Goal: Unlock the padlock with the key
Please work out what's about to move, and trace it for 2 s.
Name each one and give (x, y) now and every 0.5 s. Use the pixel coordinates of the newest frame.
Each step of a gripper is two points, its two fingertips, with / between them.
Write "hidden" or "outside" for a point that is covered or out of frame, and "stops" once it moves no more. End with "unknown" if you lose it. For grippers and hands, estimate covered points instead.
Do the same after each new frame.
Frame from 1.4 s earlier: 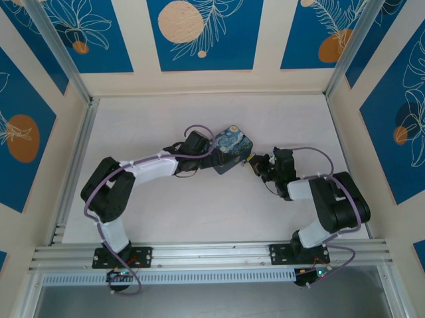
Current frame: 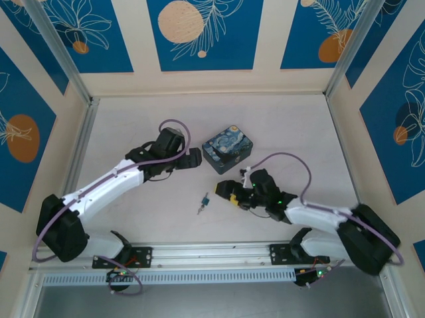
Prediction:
robot's left gripper: (172, 160)/(196, 157) (143, 146)/(170, 146) (114, 147)/(140, 144) (126, 155)/(149, 157) (129, 152)/(151, 155)
robot's right gripper: (215, 190)/(228, 197) (270, 138)/(289, 149) (284, 149)/(306, 157) (270, 153)/(291, 154) (267, 148)/(288, 147)

